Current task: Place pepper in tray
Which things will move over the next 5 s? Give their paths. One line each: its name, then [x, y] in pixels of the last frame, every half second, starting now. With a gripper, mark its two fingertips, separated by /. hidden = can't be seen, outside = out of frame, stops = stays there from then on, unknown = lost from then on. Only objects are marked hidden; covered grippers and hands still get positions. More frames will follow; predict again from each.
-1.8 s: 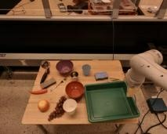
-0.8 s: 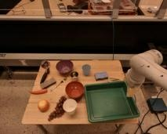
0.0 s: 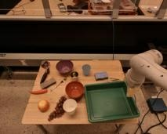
robot's right gripper: [128, 95]/[124, 80] [128, 95]/[124, 80] [128, 95]/[124, 80] [117, 87]/[113, 72] [99, 84]/[94, 69] [75, 84]/[70, 70] [75, 84]/[70, 70] [70, 84]/[64, 70] [52, 87]/[44, 74] [40, 91]/[31, 80] [41, 90]/[33, 79]

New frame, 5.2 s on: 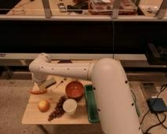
red chili pepper: [38, 92] [38, 92] [38, 92] [38, 92] [38, 93] [37, 95] [35, 86] [51, 84] [68, 86] [86, 91] [105, 99]
robot's right gripper: [41, 90]/[33, 80] [39, 91]/[31, 80] [38, 92]/[31, 81] [39, 96]/[32, 85] [37, 95]/[34, 90] [37, 94]/[35, 90] [38, 85]/[35, 82] [51, 82]/[49, 77] [69, 86]/[67, 81] [88, 92]/[87, 87] [109, 103]/[107, 91]

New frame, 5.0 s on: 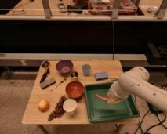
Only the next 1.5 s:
red chili pepper: [105, 99] [113, 103] [109, 112] [108, 115]
robot's right gripper: [109, 103]/[107, 91] [118, 109]/[117, 91] stops

